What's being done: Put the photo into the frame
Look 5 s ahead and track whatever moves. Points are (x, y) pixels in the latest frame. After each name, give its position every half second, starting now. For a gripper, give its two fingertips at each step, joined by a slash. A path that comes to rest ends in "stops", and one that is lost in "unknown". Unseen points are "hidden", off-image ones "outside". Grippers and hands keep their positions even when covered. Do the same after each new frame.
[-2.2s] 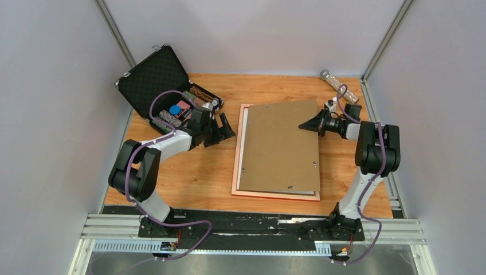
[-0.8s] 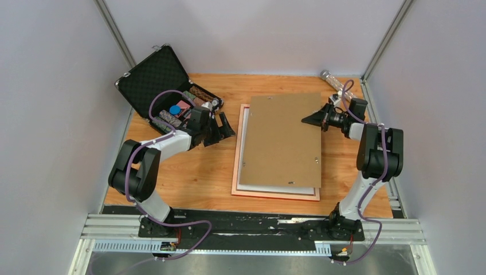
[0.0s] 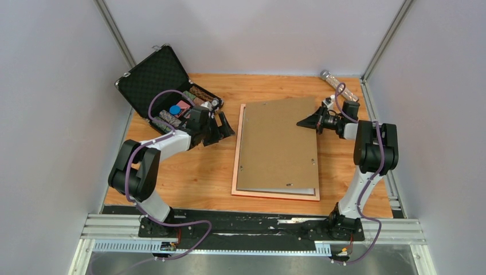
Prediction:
robot's right gripper: (297, 123)/(297, 123) (296, 123)/(296, 123) (296, 124)/(296, 124) (296, 124)/(296, 124) (295, 126)/(295, 127) (295, 128)/(295, 128) (295, 127)/(295, 127) (294, 127)/(294, 127) (293, 128)/(294, 130) (293, 125)/(297, 134) (295, 127)/(303, 136)

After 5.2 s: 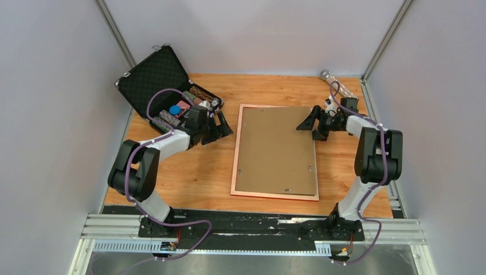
robot's left gripper: (216, 138)/(232, 132) (215, 134)/(231, 128) (212, 126)/(229, 121) (212, 123)/(229, 119) (213, 126)/(230, 122) (214, 130)/(231, 126) (221, 139)/(237, 134) (232, 139)/(247, 135) stops
robot's right gripper: (297, 128)/(306, 136) (302, 129)/(314, 135) (304, 127)/(322, 127) (299, 139)/(316, 140) (298, 140)/(315, 141) (297, 141)/(314, 142) (296, 141)/(311, 142) (294, 140)/(309, 141) (296, 140)/(312, 142) (296, 140)/(311, 142) (294, 144)/(307, 146)

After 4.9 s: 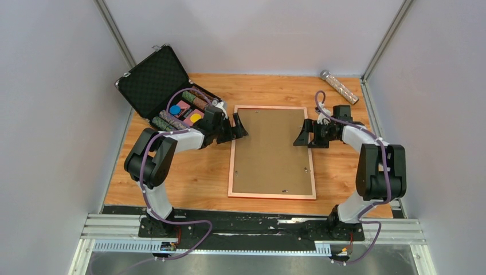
robot's left gripper: (232, 139)/(248, 135) (233, 139)/(248, 135) (232, 141)/(248, 137) (228, 138)/(245, 137) (228, 138)/(242, 138) (232, 141)/(239, 141) stops
robot's right gripper: (294, 144)/(307, 146) (291, 146)/(303, 149) (292, 139)/(306, 140) (298, 126)/(314, 127) (298, 125)/(315, 128) (298, 125)/(314, 127) (298, 125)/(314, 127) (296, 127)/(312, 129) (295, 125)/(311, 126) (298, 125)/(313, 126) (301, 128)/(314, 128)

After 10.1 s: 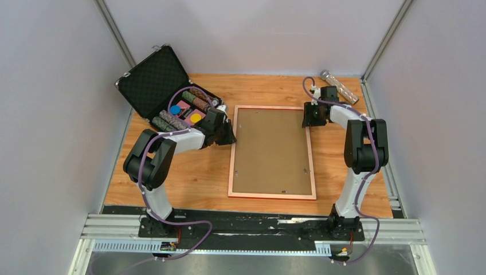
robot's right gripper: (304, 125)/(311, 125) (304, 125)/(314, 125) (305, 139)/(317, 137) (302, 163)/(314, 158) (301, 169)/(312, 163) (303, 171)/(314, 165) (302, 173)/(313, 167) (304, 173)/(312, 169) (305, 172)/(312, 168) (306, 171)/(313, 168) (308, 168)/(314, 166)

